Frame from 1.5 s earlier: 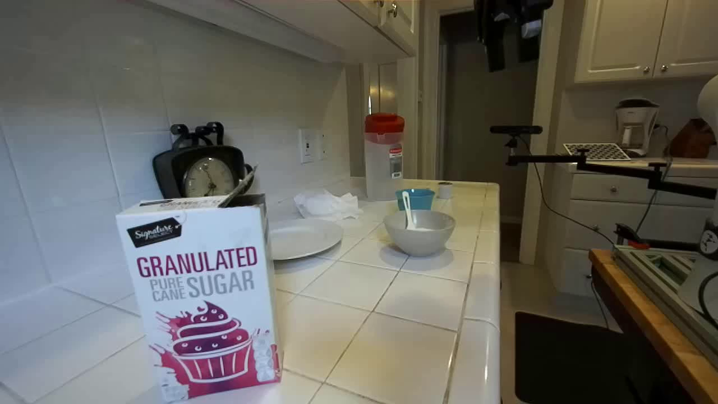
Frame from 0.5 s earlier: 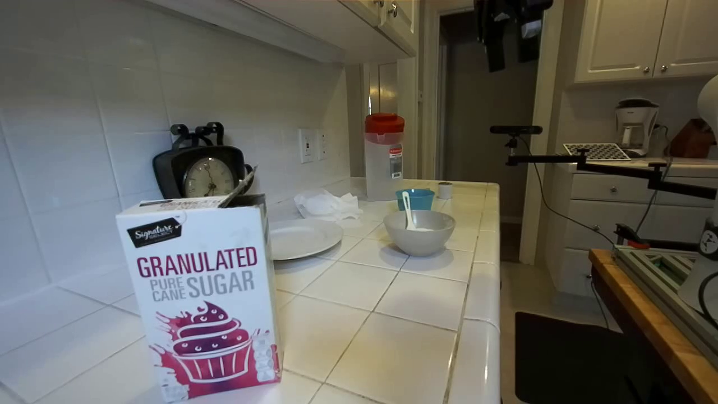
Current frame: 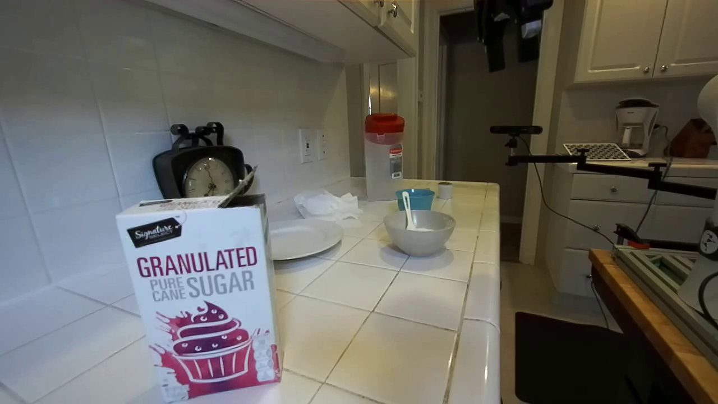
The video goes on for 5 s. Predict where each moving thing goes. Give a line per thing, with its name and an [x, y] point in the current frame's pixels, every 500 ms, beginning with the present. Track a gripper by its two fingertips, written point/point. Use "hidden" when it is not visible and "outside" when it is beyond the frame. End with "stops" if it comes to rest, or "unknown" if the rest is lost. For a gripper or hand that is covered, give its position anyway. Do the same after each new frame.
gripper: [496, 71]/[525, 63] [496, 71]/[525, 63] [492, 71]/[518, 67] [489, 86]/[507, 86] [501, 107]/[506, 109] [510, 112]/[501, 118] [509, 109]/[502, 117] [504, 102]/[502, 114] [502, 103]/[500, 115] [493, 109]/[499, 124] [488, 112]/[497, 127]

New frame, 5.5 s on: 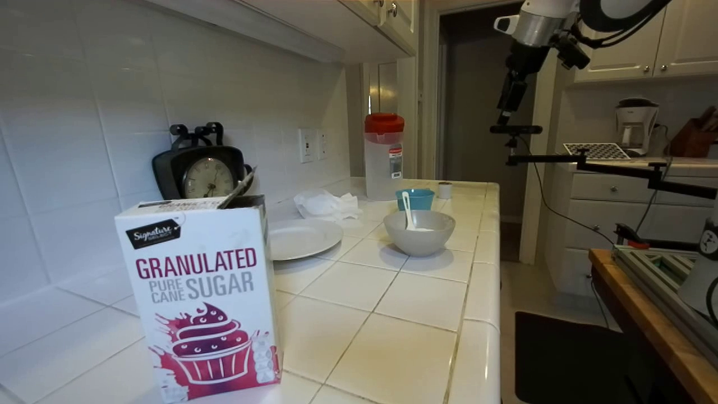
gripper: [499, 109]/[500, 124] [491, 116]/[481, 121] [461, 109]/[451, 99] [447, 103]/[439, 89] [443, 108]/[433, 85] [437, 113]/[426, 82] [451, 114]/[438, 80] stops

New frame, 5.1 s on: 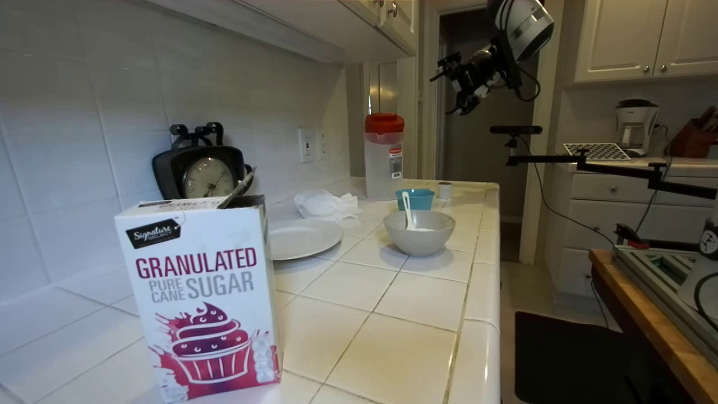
gripper: [448, 115]/[434, 84] [455, 132]/[432, 109] [446, 152]/[419, 134] [448, 163]/[420, 149] [444, 175]/[415, 162] [447, 189]/[417, 178] [444, 191]/[414, 182] [444, 197]/[414, 188] stops

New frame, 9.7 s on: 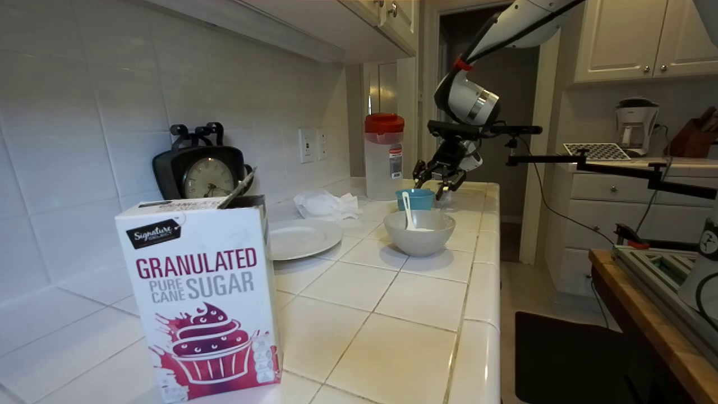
blue plastic cup: [415, 202] [415, 202] [415, 202] [415, 202] [414, 200] [414, 198] [413, 196] [407, 183] [402, 167] [396, 166] [388, 166]
gripper: [437, 199]/[416, 193] [442, 199]/[415, 191] [446, 197]/[417, 189] [442, 199]/[412, 191] [431, 200]/[418, 197] [427, 199]/[423, 198] [425, 193]/[421, 192] [420, 180]/[417, 179] [413, 165]/[409, 164] [410, 161]/[406, 160] [398, 164]/[395, 163]

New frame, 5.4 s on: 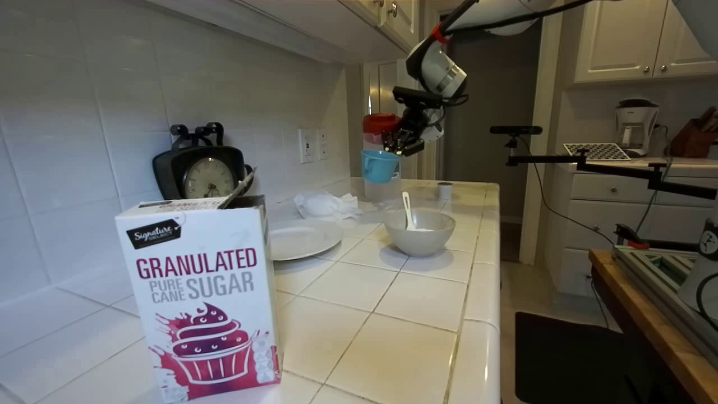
blue plastic cup: [379, 167] [374, 172] [369, 177] [364, 184] [357, 177] [350, 172] [345, 170] [344, 170] [326, 177] [308, 184] [292, 191]
gripper: [390, 163]/[387, 162] [390, 161]/[386, 160] [381, 167]/[377, 166] [373, 178]/[368, 176] [367, 169]/[363, 167] [355, 166]/[350, 164] [354, 164]/[350, 162] [355, 163]/[350, 161] [349, 178]/[345, 176] [320, 177]/[315, 175] [303, 181]/[299, 179]

